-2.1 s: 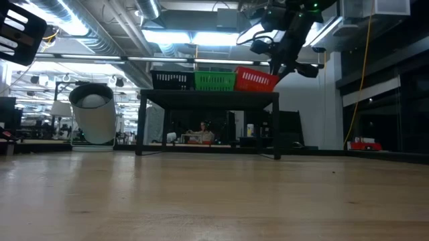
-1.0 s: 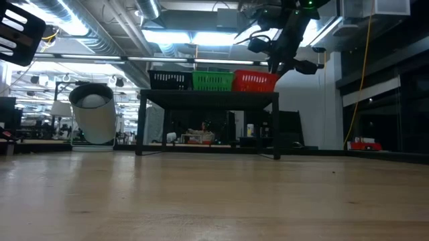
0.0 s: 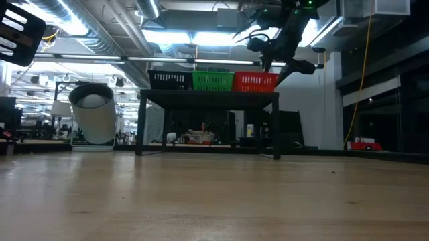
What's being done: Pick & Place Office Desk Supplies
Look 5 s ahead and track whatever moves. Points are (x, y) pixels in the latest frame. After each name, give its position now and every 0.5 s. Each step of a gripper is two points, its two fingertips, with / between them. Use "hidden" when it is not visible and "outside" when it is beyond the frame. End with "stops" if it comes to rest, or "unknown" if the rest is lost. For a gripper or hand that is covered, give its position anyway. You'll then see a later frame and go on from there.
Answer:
robot's left gripper: (10, 30)/outside (10, 30)/outside (29, 3)/outside outside outside outside outside outside outside outside outside
robot's right gripper: (259, 82)/(270, 86) (261, 48)/(273, 54) outside/(276, 1) outside outside outside outside outside outside outside (407, 45)/(374, 59)

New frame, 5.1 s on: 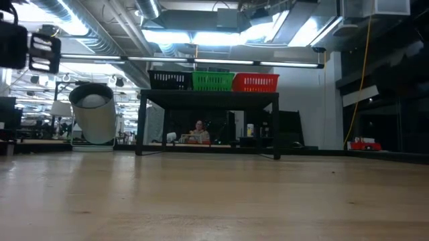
robot's left gripper: outside (2, 79)/outside (2, 79)/outside (16, 76)/outside (30, 81)/outside (30, 82)/outside (36, 80)/(2, 79) (37, 76)/(4, 79) stops
robot's right gripper: (396, 64)/(369, 76) outside/(397, 43) outside/(408, 2) outside/(419, 8) outside/(418, 26) outside/(420, 31) stops

